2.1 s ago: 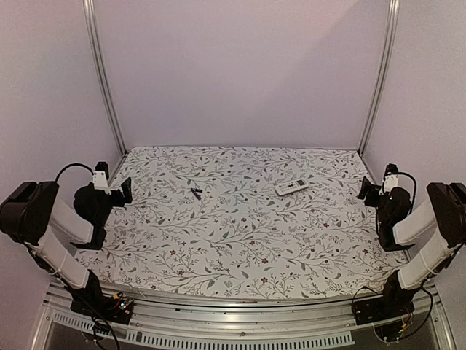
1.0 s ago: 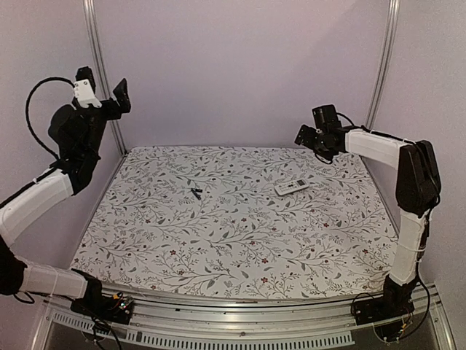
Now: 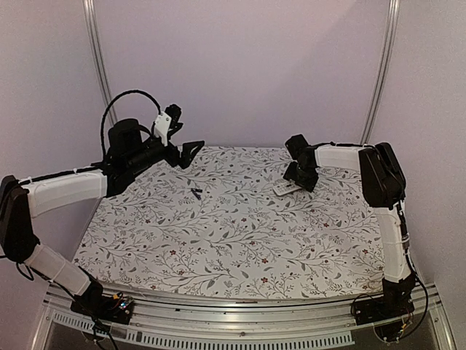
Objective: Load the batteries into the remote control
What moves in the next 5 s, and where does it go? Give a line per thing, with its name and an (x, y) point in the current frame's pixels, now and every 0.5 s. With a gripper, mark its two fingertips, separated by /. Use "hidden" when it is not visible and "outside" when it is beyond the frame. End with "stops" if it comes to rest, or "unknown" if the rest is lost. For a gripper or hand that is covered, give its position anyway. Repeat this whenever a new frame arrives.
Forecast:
white remote control: (290, 187) (284, 189) (280, 192) (282, 194) (275, 191) (260, 177) (250, 183) (245, 183) (240, 184) (236, 181) (239, 164)
robot's left gripper: (182, 126)/(203, 143) (182, 122)/(204, 139) (183, 123)/(204, 140) (183, 123)/(204, 140) (183, 123)/(204, 141) (200, 128)/(210, 167) (227, 162)/(225, 191) (234, 187)/(233, 193) (233, 189)/(233, 196) (224, 182)/(225, 189) (226, 169)/(228, 174)
robot's right gripper: (290, 179)/(306, 187) (285, 174)/(292, 177) (272, 165)/(295, 172) (274, 187)/(294, 190) (269, 184)/(281, 185) (249, 145)/(252, 138) (237, 184)/(236, 174) (232, 196)/(231, 187) (231, 199)/(231, 181) (248, 184)/(250, 148) (245, 192)/(247, 151)

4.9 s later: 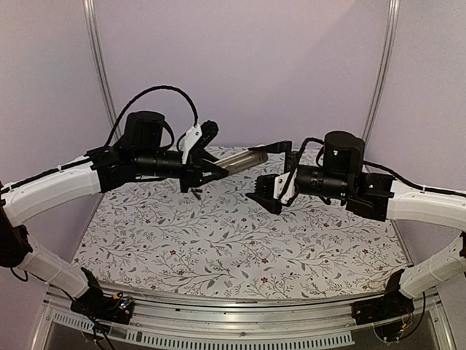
white remote control: (239, 163) (238, 171) (238, 173) (247, 223) (253, 253) (255, 256) (256, 255) (256, 255) (258, 256) (262, 257) (262, 257)
robot's left gripper: (225, 167)/(226, 172) (227, 174)/(228, 179) (227, 168)/(231, 182) (197, 146)/(210, 172) (195, 155)/(208, 180) (204, 184)/(214, 212) (229, 236)/(228, 262) (237, 247)/(235, 270) (242, 253)/(242, 269) (245, 253)/(246, 268) (246, 253)/(247, 268)
robot's right gripper: (247, 193)/(250, 149) (244, 179)/(241, 155) (244, 176)/(241, 159) (249, 230)/(248, 212) (259, 267)/(258, 254) (256, 264)/(256, 240) (268, 217)/(277, 216) (275, 247)/(285, 249) (269, 249)/(278, 250) (273, 247)/(279, 247) (275, 248)/(278, 248)

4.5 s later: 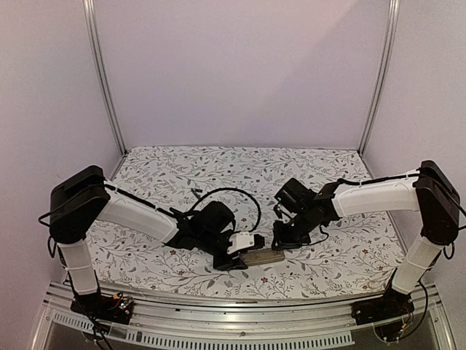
robot's right gripper: (273, 247)/(279, 247) (275, 248)/(278, 248) (276, 252)/(279, 251) (276, 253)/(278, 253) (274, 253)/(277, 253) (259, 249)/(262, 249) (282, 249)/(284, 249) (279, 249)/(281, 249) (281, 252)/(283, 252) stops

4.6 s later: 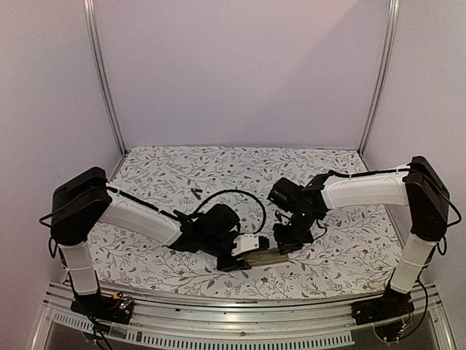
robot's left gripper: (248, 253)/(249, 268) (248, 253)/(249, 268) (248, 253)/(249, 268) (249, 253)/(250, 268) (249, 252)/(250, 269) (250, 251)/(251, 270) (241, 255)/(243, 276) (244, 252)/(247, 273) (250, 247)/(253, 267) stops
robot's right gripper: (281, 253)/(282, 253) (280, 253)/(281, 253) (279, 254)/(279, 254) (270, 251)/(270, 251) (268, 241)/(268, 241) (282, 243)/(288, 243) (280, 245)/(286, 239) (281, 234)/(287, 227) (286, 232)/(292, 233) (282, 244)/(286, 245) (281, 251)/(284, 252)

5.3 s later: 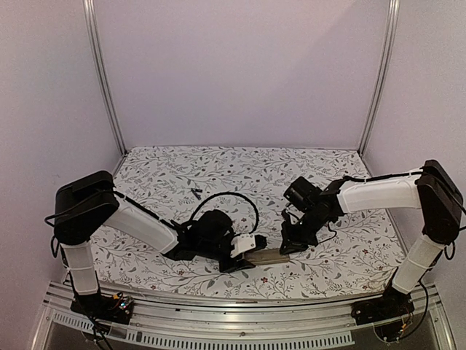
white remote control: (267, 257) (267, 257) (267, 257) (267, 257) (267, 257) (267, 257) (267, 257) (267, 257) (267, 257) (264, 255) (257, 243)
robot's left gripper: (251, 251)/(253, 265) (251, 251)/(253, 265) (251, 251)/(253, 265) (251, 251)/(253, 266) (251, 251)/(253, 266) (251, 251)/(253, 266) (251, 251)/(253, 266) (251, 251)/(253, 266) (251, 251)/(253, 266) (251, 251)/(253, 266) (240, 238)/(244, 253)
robot's right gripper: (281, 253)/(284, 253) (278, 254)/(283, 254) (271, 255)/(276, 256) (285, 255)/(289, 255) (283, 250)/(286, 250) (281, 253)/(284, 253) (278, 255)/(282, 255) (274, 254)/(278, 255) (272, 254)/(273, 254) (281, 252)/(289, 252) (280, 226)/(296, 230)

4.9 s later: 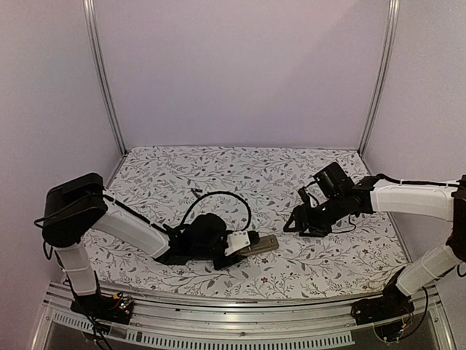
white remote control: (256, 246) (259, 230) (262, 214) (263, 205) (261, 208) (261, 211) (260, 211) (260, 210) (261, 209) (263, 207) (260, 198)
robot's left gripper: (241, 242)/(245, 257) (243, 203)/(250, 220) (244, 202)/(250, 218) (243, 203)/(249, 219) (250, 208)/(258, 237) (258, 209)/(263, 235) (259, 216)/(262, 237) (257, 220)/(259, 233) (256, 221)/(257, 229) (257, 220)/(257, 226) (255, 205)/(257, 210)
robot's right gripper: (284, 230)/(299, 234) (275, 191)/(285, 192) (276, 197)/(281, 197) (275, 200)/(276, 200) (275, 207)/(276, 206) (275, 207)/(275, 205) (275, 205)/(274, 202) (274, 206)/(273, 202) (274, 206)/(272, 202) (274, 196)/(276, 184) (281, 200)/(286, 191)

